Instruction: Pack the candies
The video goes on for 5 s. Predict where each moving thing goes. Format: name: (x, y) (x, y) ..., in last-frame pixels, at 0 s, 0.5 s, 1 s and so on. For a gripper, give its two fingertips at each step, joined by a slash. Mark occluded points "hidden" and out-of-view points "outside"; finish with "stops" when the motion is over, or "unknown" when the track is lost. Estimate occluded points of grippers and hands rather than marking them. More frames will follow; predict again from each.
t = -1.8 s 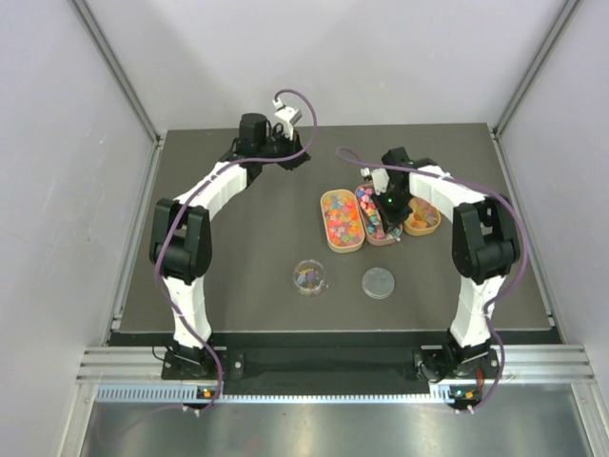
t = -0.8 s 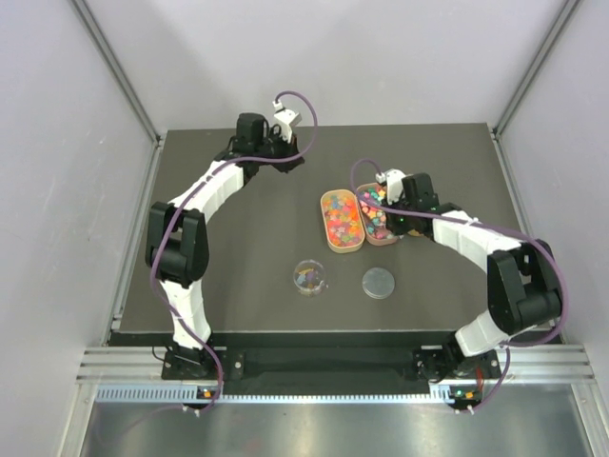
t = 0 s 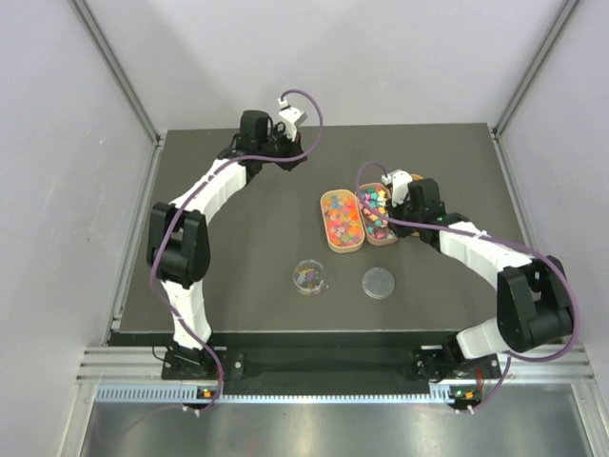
metal scoop: (380, 206) (379, 209) (378, 208) (377, 204) (373, 188) (363, 199) (343, 259) (334, 268) (328, 268) (324, 268) (330, 246)
robot's left gripper: (306, 157)/(306, 158) (310, 160)/(310, 160) (310, 160)/(310, 160) (310, 162)/(310, 162) (305, 164)/(305, 164) (254, 165)/(255, 166) (226, 190)/(227, 190) (228, 198)/(228, 199) (222, 201)/(222, 201) (221, 202)/(222, 202) (236, 204)/(238, 205)
robot's right gripper: (391, 224)/(392, 223) (387, 226)/(389, 225) (387, 231)/(389, 230) (390, 234)/(392, 233) (391, 222)/(393, 221) (375, 216)/(376, 214) (365, 261)/(365, 259) (362, 254)/(361, 252) (363, 250)/(362, 249) (365, 246)/(364, 244) (370, 234)/(369, 232)

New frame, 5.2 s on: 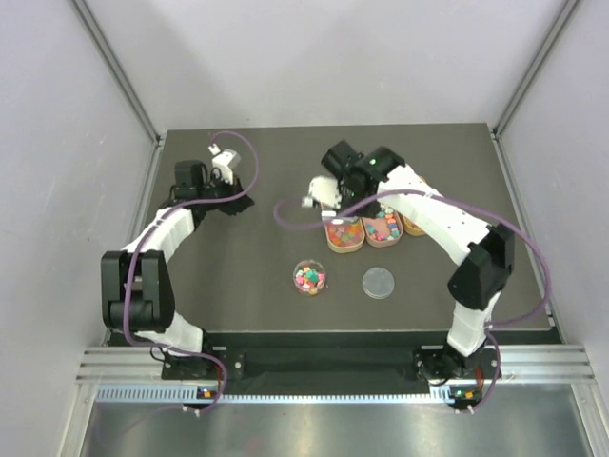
metal scoop: (340, 216) (338, 206) (338, 199) (339, 193) (347, 192) (365, 194) (354, 233) (353, 236) (367, 227) (383, 227) (391, 230)
tan tray of orange and mixed gummies: (342, 220) (342, 220) (342, 220) (342, 220) (342, 220) (342, 220) (342, 220) (342, 220) (342, 220) (349, 219) (365, 217)
pink tray of multicolored star candies: (380, 215) (380, 215) (380, 215) (380, 215) (380, 215) (380, 215) (380, 215) (380, 215) (380, 215) (384, 214) (401, 210)
orange tray of amber candies: (416, 205) (416, 205) (416, 205) (416, 205) (416, 205) (416, 205) (416, 205) (416, 205) (416, 205) (419, 204) (433, 199)
robot's left gripper: (254, 202)/(254, 202) (290, 170)/(290, 170) (329, 188)/(329, 188) (332, 188)/(332, 188) (333, 186)/(333, 186) (277, 153)/(280, 153) (299, 178)/(302, 178) (315, 179)/(316, 179) (310, 219)/(310, 219) (333, 230)/(333, 230) (352, 225)/(352, 225)
robot's right gripper: (371, 214)/(371, 212) (366, 216)/(367, 214) (357, 200)/(358, 198) (355, 195)/(356, 193) (356, 191)/(357, 189) (380, 202)/(382, 200) (369, 241)/(370, 240) (368, 242)/(369, 242) (380, 234)/(382, 234) (398, 237)/(400, 236) (405, 237)/(407, 236)

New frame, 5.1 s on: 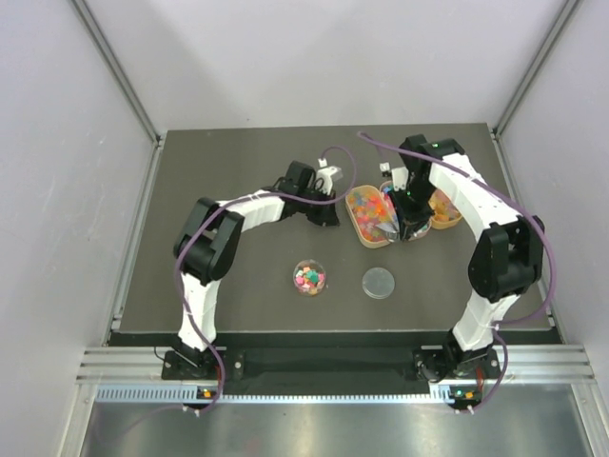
metal scoop: (393, 230) (384, 231) (381, 226) (377, 220) (373, 214) (371, 212) (369, 209) (370, 215) (371, 217) (371, 202) (362, 232)
robot's left gripper: (339, 223)/(339, 223) (337, 187)/(338, 188) (347, 187)/(348, 187) (352, 182)/(352, 182) (352, 185)/(352, 185) (349, 186)/(349, 187) (334, 183)/(334, 184) (290, 166)/(291, 166) (279, 166)/(280, 167) (273, 156)/(274, 156) (259, 163)/(260, 163)
robot's right gripper: (404, 238)/(406, 238) (398, 239)/(400, 238) (396, 236)/(397, 235) (389, 229)/(391, 229) (387, 232)/(388, 231) (384, 230)/(385, 230) (384, 228)/(386, 228) (383, 236)/(384, 236) (382, 237)/(383, 236) (383, 228)/(385, 227) (397, 250)/(397, 248)

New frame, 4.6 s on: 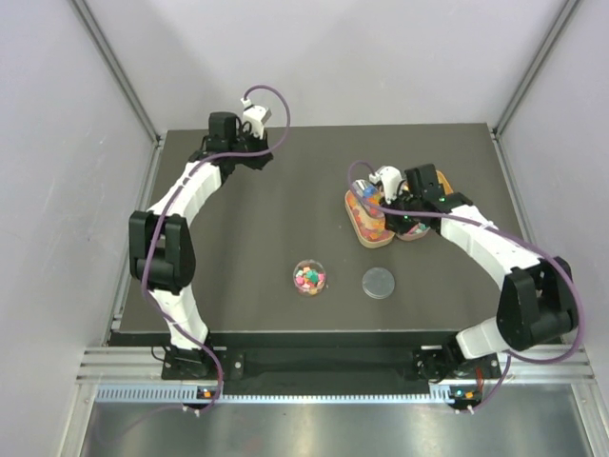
metal scoop: (371, 197) (358, 245) (336, 260) (324, 268) (319, 272) (320, 274) (338, 267) (387, 240) (435, 212) (446, 213) (433, 192)
robot's left gripper: (271, 156)/(272, 157) (250, 165)/(251, 165) (238, 190)/(239, 191) (237, 198)/(238, 198) (237, 196)/(238, 196) (238, 198)/(239, 198) (239, 203)/(240, 203) (244, 194)/(245, 194) (250, 190)/(251, 190) (261, 177)/(262, 177) (315, 161)/(315, 161)
robot's right gripper: (387, 226)/(388, 225) (393, 249)/(393, 248) (372, 255)/(372, 254) (364, 250)/(363, 248) (367, 245)/(366, 243) (368, 241)/(367, 239) (369, 238)/(368, 236) (404, 216)/(404, 214) (457, 232)/(458, 231) (466, 233)/(467, 232) (451, 210)/(453, 209)

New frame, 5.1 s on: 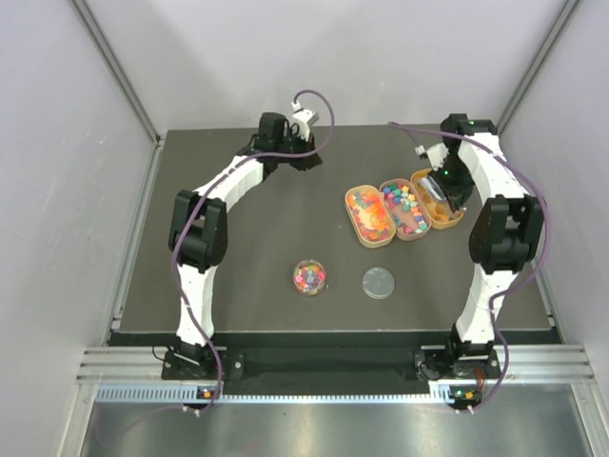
metal scoop: (437, 192) (407, 181) (381, 167) (386, 187) (399, 237) (410, 280) (411, 273) (417, 276) (428, 289) (421, 284) (405, 270)
round jar lid: (378, 283) (378, 283) (378, 283) (378, 283) (378, 283) (355, 305) (353, 301) stops
robot's left gripper: (320, 161)/(320, 161) (337, 140)/(337, 140) (365, 129)/(365, 129) (373, 154)/(373, 154) (373, 159)/(373, 159) (345, 152)/(347, 153) (319, 153)/(324, 156) (304, 165)/(310, 169) (304, 167)/(309, 172) (307, 174)/(312, 178) (310, 176)/(315, 181)
robot's right gripper: (456, 210)/(458, 209) (446, 165)/(447, 164) (405, 185)/(406, 183) (396, 173)/(397, 171) (402, 164)/(402, 164) (418, 208)/(423, 201) (463, 256)/(462, 244) (444, 266)/(440, 252) (442, 271)/(437, 257) (454, 269)/(450, 254) (443, 280)/(439, 266)

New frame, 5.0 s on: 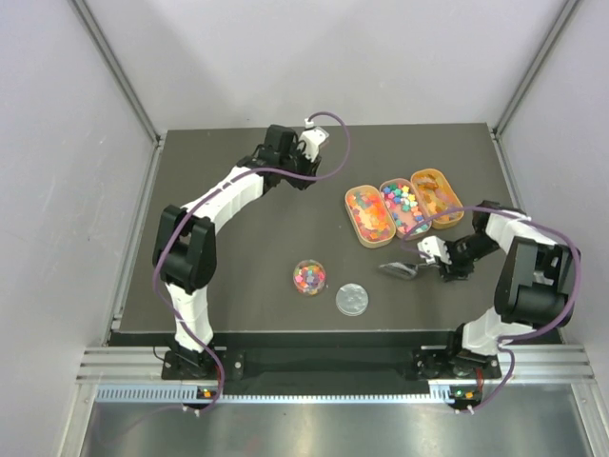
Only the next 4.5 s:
metal scoop: (404, 269) (421, 286) (434, 304) (436, 308) (436, 308) (433, 306) (414, 293) (401, 276) (381, 225) (356, 171)
robot's left gripper: (309, 176)/(315, 181) (315, 186)/(320, 191) (316, 187)/(321, 192) (316, 188)/(321, 193) (313, 185)/(317, 189) (291, 175)/(296, 178) (288, 181)/(293, 184) (289, 180)/(294, 183) (294, 182)/(299, 188) (297, 182)/(301, 193)
robot's right gripper: (444, 281)/(439, 266) (444, 276)/(440, 262) (442, 288)/(437, 275) (445, 271)/(442, 258) (431, 266)/(425, 253) (439, 291)/(432, 280) (433, 288)/(426, 278) (428, 268)/(427, 267) (406, 216)/(406, 215) (371, 195)/(371, 195)

